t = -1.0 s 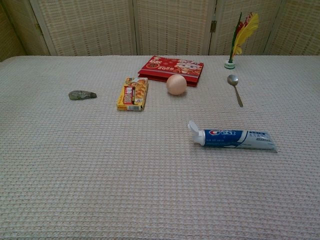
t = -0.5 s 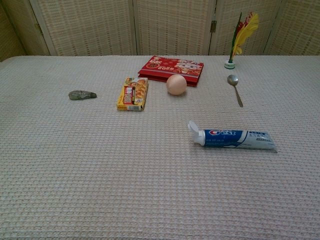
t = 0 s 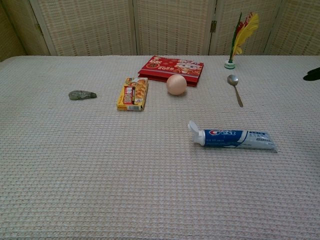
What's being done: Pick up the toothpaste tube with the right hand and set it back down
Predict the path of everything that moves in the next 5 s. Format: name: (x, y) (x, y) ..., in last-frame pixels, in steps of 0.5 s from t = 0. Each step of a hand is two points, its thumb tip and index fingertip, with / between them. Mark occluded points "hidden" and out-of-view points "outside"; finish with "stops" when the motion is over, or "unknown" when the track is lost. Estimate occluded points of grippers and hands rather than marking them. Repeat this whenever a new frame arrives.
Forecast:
blue and white toothpaste tube: (233, 139) (233, 139) (233, 139) (233, 139) (228, 138) (206, 113) (177, 96) (168, 95) (166, 92) (163, 88) (162, 85)
left robot hand: outside outside outside outside outside outside (36, 97)/(75, 73) (65, 96)/(109, 79) (73, 98)/(114, 83) (67, 99)/(107, 83) (63, 101)/(101, 79)
right robot hand: (319, 127)/(303, 79) (250, 149)/(218, 103) (231, 145)/(213, 122) (230, 145)/(215, 130) (224, 143)/(214, 130) (201, 118)/(187, 104) (172, 101)/(157, 88) (162, 100)/(148, 88) (161, 97)/(148, 85) (158, 93)/(145, 80) (156, 92)/(142, 76)

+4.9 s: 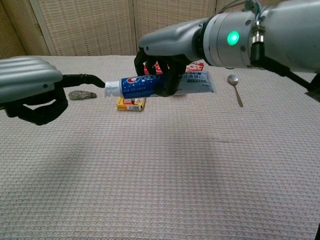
blue and white toothpaste tube: (161, 85) (166, 89) (147, 102) (103, 95) (82, 86) (78, 82) (81, 86) (102, 96) (140, 112) (173, 130) (166, 134)
left robot hand: (66, 101)/(105, 86) (53, 102)/(85, 50) (41, 18)/(73, 17) (48, 1)/(81, 3) (61, 0)/(97, 0) (65, 0)/(101, 0) (65, 0)/(100, 0) (51, 0)/(84, 0) (38, 2)/(72, 4) (29, 10)/(62, 16) (26, 20)/(55, 23)
right robot hand: (154, 91)/(141, 76) (161, 94)/(147, 78) (144, 105)/(133, 87) (102, 100)/(96, 79) (81, 91)/(79, 69) (76, 87)/(76, 65) (78, 91)/(78, 68) (99, 101)/(95, 80) (136, 117)/(127, 100) (177, 119)/(159, 108) (185, 98)/(158, 91)

